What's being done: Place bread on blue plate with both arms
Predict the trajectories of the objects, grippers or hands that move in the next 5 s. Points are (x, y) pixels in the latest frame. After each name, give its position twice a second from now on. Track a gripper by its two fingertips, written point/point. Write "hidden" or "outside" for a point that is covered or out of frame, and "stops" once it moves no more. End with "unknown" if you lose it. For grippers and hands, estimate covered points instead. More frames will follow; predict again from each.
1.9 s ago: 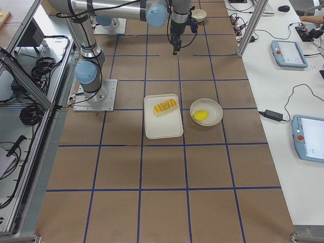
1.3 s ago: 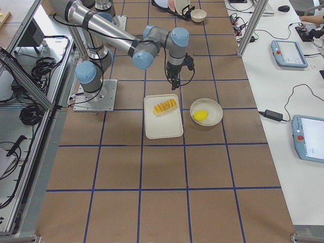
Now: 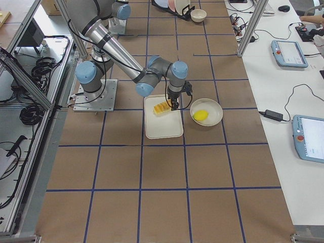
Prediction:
ridged yellow bread: (165, 106) (165, 106) (165, 106) (165, 106) (170, 97) (176, 86) (176, 68) (171, 52) (168, 49) stops
black gripper: (174, 110)/(174, 105) (173, 109)/(172, 104) (171, 108)/(170, 103) (170, 106)/(169, 103) (174, 97)/(173, 93) (179, 85)/(178, 82) (179, 67)/(179, 65) (175, 52)/(176, 50) (172, 49)/(173, 47) stops

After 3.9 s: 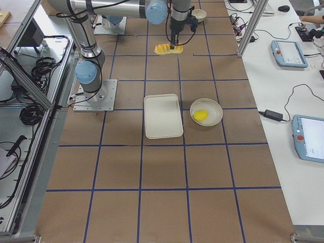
ridged yellow bread: (169, 49) (168, 49) (168, 49) (168, 50) (170, 49) (172, 47) (172, 46) (171, 46) (173, 48) (176, 51) (176, 51)
blue plate: hidden hidden hidden (175, 39) (174, 47) (173, 50) stops
black gripper: (172, 49)/(173, 47) (172, 49)/(173, 47) (171, 49)/(172, 47) (171, 50)/(172, 47) (173, 49)/(174, 46) (175, 47)/(176, 44) (175, 46)/(175, 44) (174, 46)/(174, 44) (174, 47)/(175, 44) (177, 47)/(177, 44) (180, 46)/(180, 43)

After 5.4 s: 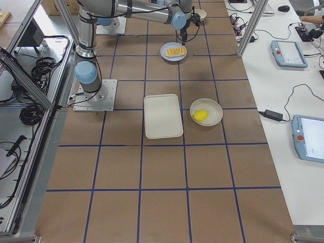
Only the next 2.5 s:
black gripper: (183, 46)/(183, 43) (181, 45)/(181, 41) (180, 43)/(180, 40) (178, 42)/(178, 39) stops

